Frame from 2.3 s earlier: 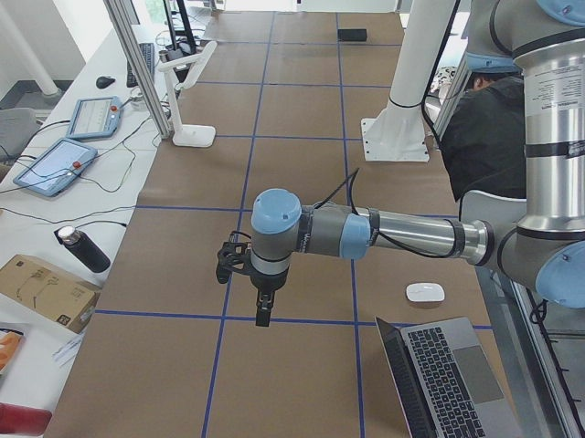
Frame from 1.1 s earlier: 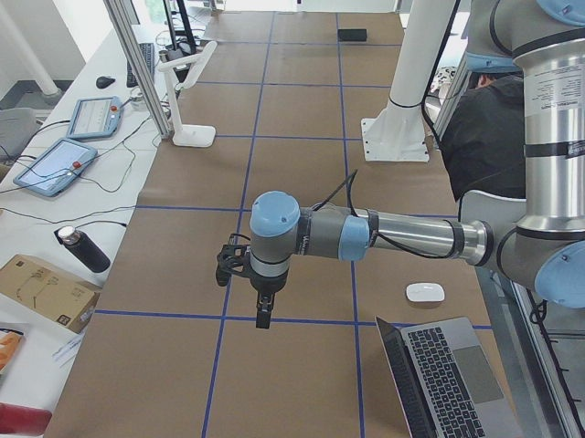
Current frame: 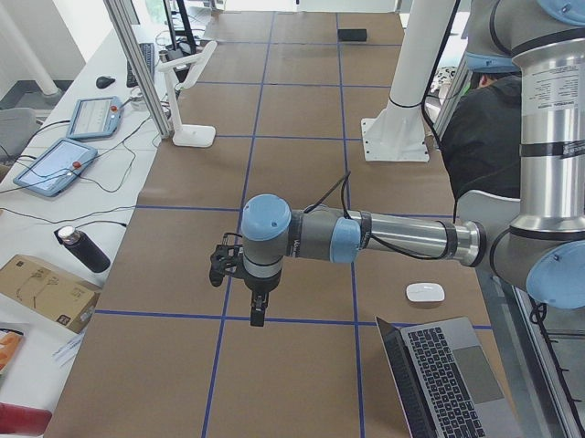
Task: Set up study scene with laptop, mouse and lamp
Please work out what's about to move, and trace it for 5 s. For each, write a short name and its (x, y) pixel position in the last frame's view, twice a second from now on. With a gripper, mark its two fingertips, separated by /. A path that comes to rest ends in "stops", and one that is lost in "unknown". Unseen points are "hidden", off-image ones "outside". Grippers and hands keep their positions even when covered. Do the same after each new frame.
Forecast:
grey laptop: (444, 383) (444, 383) (444, 383) (444, 383) (444, 383) (444, 383) (444, 383) (444, 383) (444, 382) (438, 371) (432, 360)
robot's left gripper: (257, 321)/(262, 287) (268, 333)/(270, 298) (297, 357)/(289, 320) (372, 393)/(341, 361) (405, 389)/(364, 379) (414, 390)/(373, 392) (423, 394)/(384, 400) (427, 397)/(389, 404) (424, 398)/(395, 404) (411, 394)/(409, 395) (405, 354)/(402, 354)
robot's right gripper: (298, 4)/outside (297, 4)/outside (298, 5)/outside (300, 4)/outside (305, 3)/outside (306, 2)/outside outside outside stops

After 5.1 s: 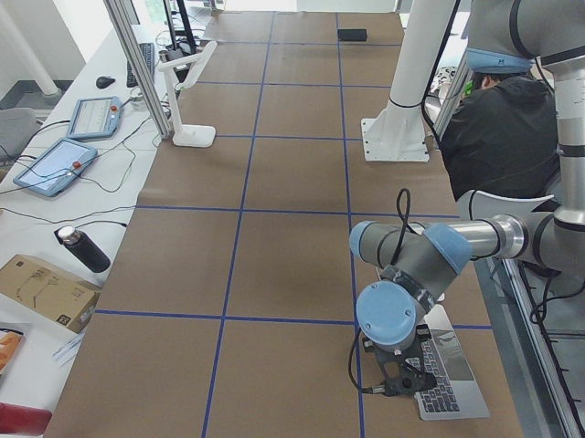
grey laptop: (431, 359) (399, 339) (367, 319) (307, 242) (303, 200) (305, 162) (306, 139) (304, 143) (302, 147) (297, 151) (292, 156)
robot's left gripper: (401, 347)/(399, 347) (365, 306)/(362, 306) (327, 260)/(324, 260) (281, 190)/(278, 190) (266, 130)/(264, 130) (273, 107)/(271, 107) (289, 109)/(287, 109) (291, 117)/(290, 117) (279, 125)/(278, 125) (272, 131)/(271, 131) (266, 137)/(265, 137)

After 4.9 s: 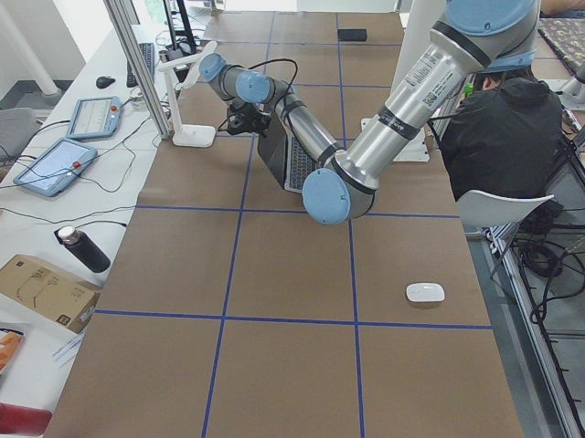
grey laptop: (292, 155) (288, 159) (284, 163) (281, 163) (278, 163) (276, 164) stops
robot's left gripper: (267, 136)/(266, 136) (259, 145)/(258, 145) (256, 148)/(255, 148) (254, 146)/(253, 146) (250, 147)/(249, 148) (245, 146)/(244, 146) (245, 147)/(241, 147) (251, 144)/(233, 146) (241, 134)/(217, 135) (236, 139)/(212, 131) (238, 143)/(219, 125)

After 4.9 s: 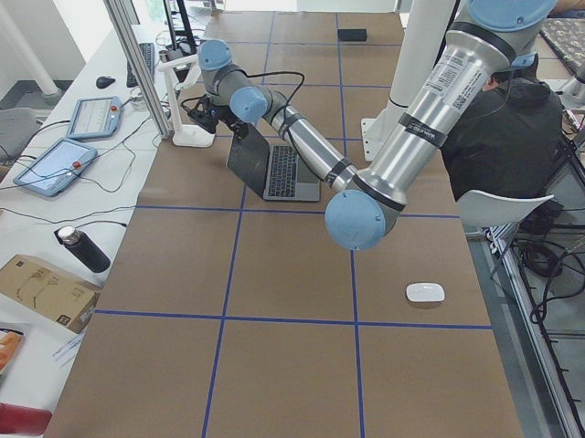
robot's left gripper: (238, 142)/(219, 125) (236, 161)/(225, 139) (240, 185)/(234, 162) (240, 199)/(237, 176) (244, 208)/(243, 184) (245, 207)/(245, 183) (245, 204)/(245, 181) (245, 201)/(246, 177) (244, 199)/(245, 176) stops
robot's right gripper: outside (310, 1)/outside (315, 13)/(317, 9) (330, 19)/(326, 15) (339, 22)/(333, 20) (339, 25)/(331, 25) (336, 30)/(328, 30) (342, 30)/(334, 30) (345, 30)/(338, 31) stops

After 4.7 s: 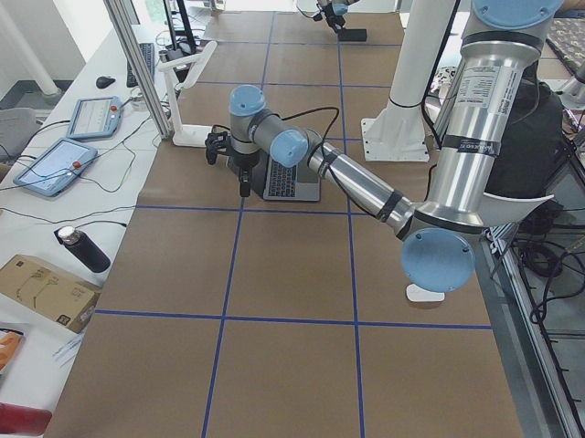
black mouse pad: (352, 35) (353, 35) (354, 36) (355, 36) (345, 38) (334, 39) (324, 47) (315, 59) (312, 80) (309, 91) (304, 103)
robot's left gripper: (244, 196)/(245, 173) (244, 196)/(245, 172) (244, 195)/(246, 171) (245, 196)/(246, 173) (251, 208)/(251, 184) (260, 228)/(262, 203) (265, 240)/(269, 215) (265, 243)/(269, 219) (265, 246)/(270, 222) stops
robot's right gripper: (346, 31)/(338, 32) (347, 32)/(340, 33) (346, 34)/(343, 34) (346, 35)/(346, 35) (343, 36)/(343, 36) (334, 31)/(334, 31) (322, 32)/(322, 32) (314, 50)/(314, 50) (312, 72)/(312, 72) (305, 87)/(305, 87) (295, 99)/(295, 99)

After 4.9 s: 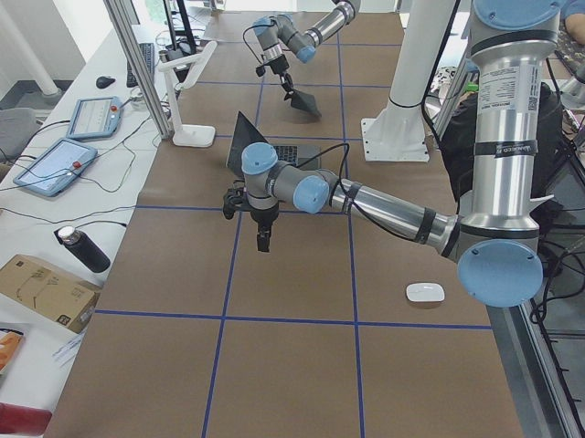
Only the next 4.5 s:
black mouse pad: (304, 102) (300, 109) (299, 113) (298, 115) (297, 117) (297, 118) (296, 121) stops
robot's right gripper: (296, 98)/(296, 98) (290, 106)/(290, 106) (288, 111)/(288, 111) (286, 115)/(286, 115) (285, 118)/(285, 118) (285, 119)/(285, 119) (283, 122)/(283, 121) stops

